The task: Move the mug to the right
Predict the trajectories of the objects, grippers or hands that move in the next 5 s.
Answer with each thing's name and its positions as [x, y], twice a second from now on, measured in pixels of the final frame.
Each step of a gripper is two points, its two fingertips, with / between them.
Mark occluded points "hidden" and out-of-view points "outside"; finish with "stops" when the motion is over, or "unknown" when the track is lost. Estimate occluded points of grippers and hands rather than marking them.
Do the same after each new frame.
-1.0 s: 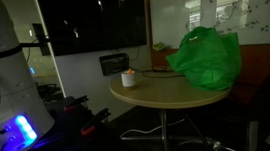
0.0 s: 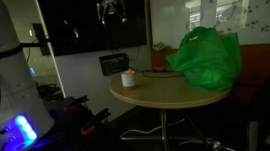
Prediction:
white mug with tan base: [128, 81] [128, 81] [128, 81] [128, 81] [128, 81] [129, 79] [129, 78] [138, 78] [147, 80] [150, 84] [151, 85]
gripper: [124, 29]/[109, 30] [126, 54]/[115, 51] [128, 66]/[121, 63] [131, 74]/[125, 70] [132, 78]/[128, 75] [131, 79]/[130, 79] [131, 77]/[131, 77] [141, 75]/[140, 75] [150, 78]/[150, 78] [154, 83]/[153, 82] [158, 78]/[153, 76]

